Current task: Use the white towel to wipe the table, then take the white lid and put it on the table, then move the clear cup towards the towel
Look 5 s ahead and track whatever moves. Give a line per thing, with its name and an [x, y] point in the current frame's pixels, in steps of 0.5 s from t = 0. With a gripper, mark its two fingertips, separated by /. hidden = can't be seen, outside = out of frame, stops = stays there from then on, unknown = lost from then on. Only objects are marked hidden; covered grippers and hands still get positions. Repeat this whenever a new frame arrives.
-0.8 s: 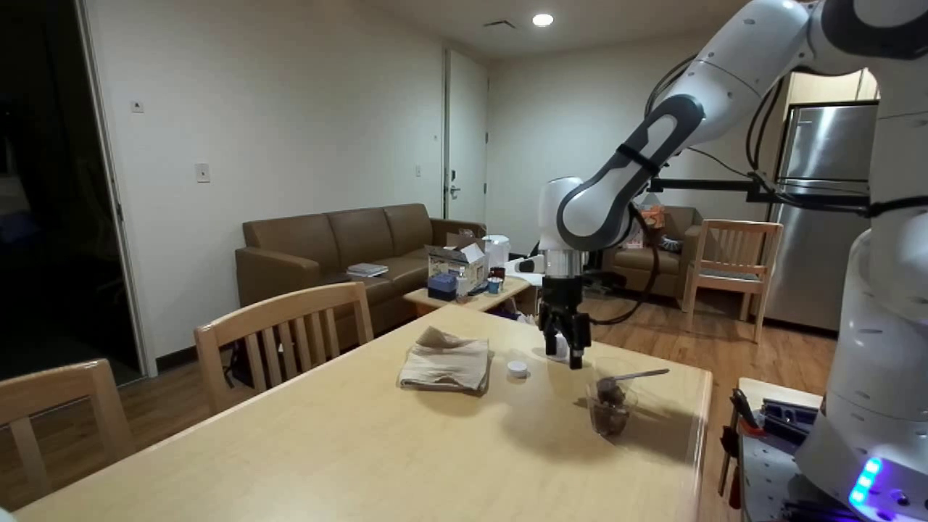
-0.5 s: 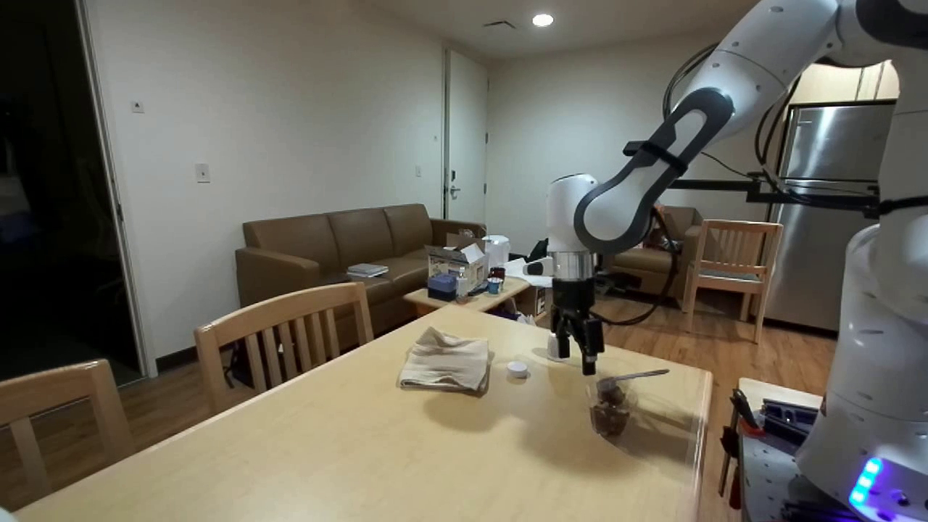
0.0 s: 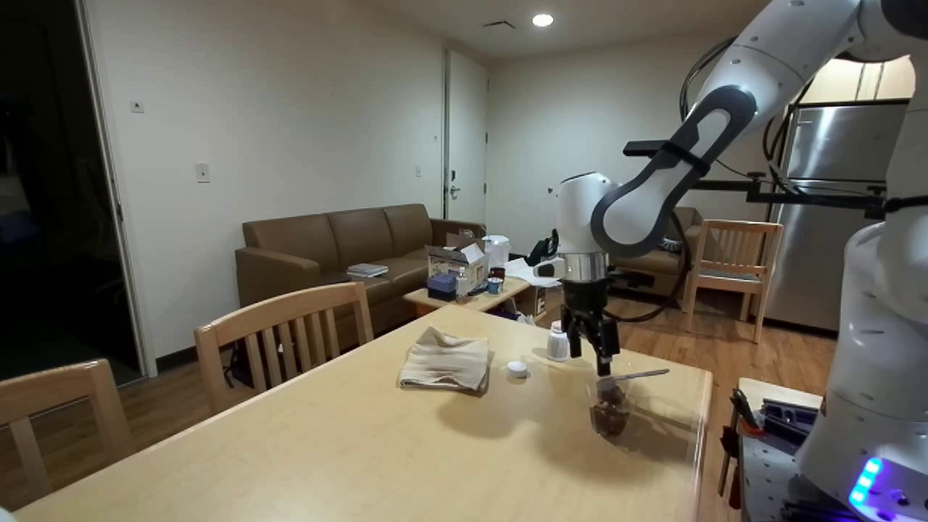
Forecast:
clear plastic cup with brown contents: [610, 412] [610, 412] [610, 412] [610, 412] [604, 411] [579, 407] [546, 405] [513, 402] [493, 402] stops
gripper: [577, 357]/[603, 374] [568, 359]/[599, 375] [570, 381]/[604, 393] [581, 395]/[599, 402] [585, 398]/[586, 398] [562, 393]/[563, 393] [523, 385]/[524, 386] [492, 389]/[493, 389] [472, 390]/[473, 391] [463, 388]/[470, 389] [449, 378]/[476, 382]

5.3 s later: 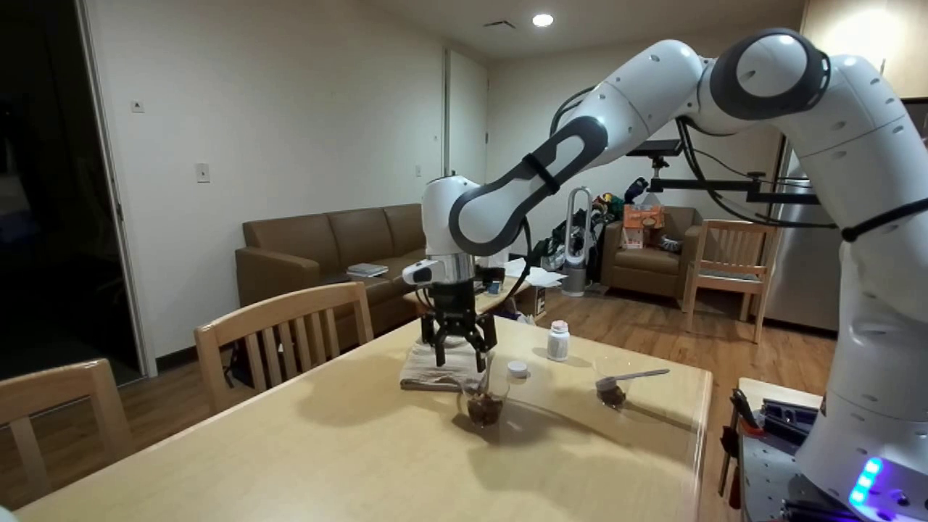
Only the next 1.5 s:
gripper: [444, 365]/[480, 370] [445, 335]/[483, 342] [470, 309]/[503, 319] [507, 313]/[531, 324]

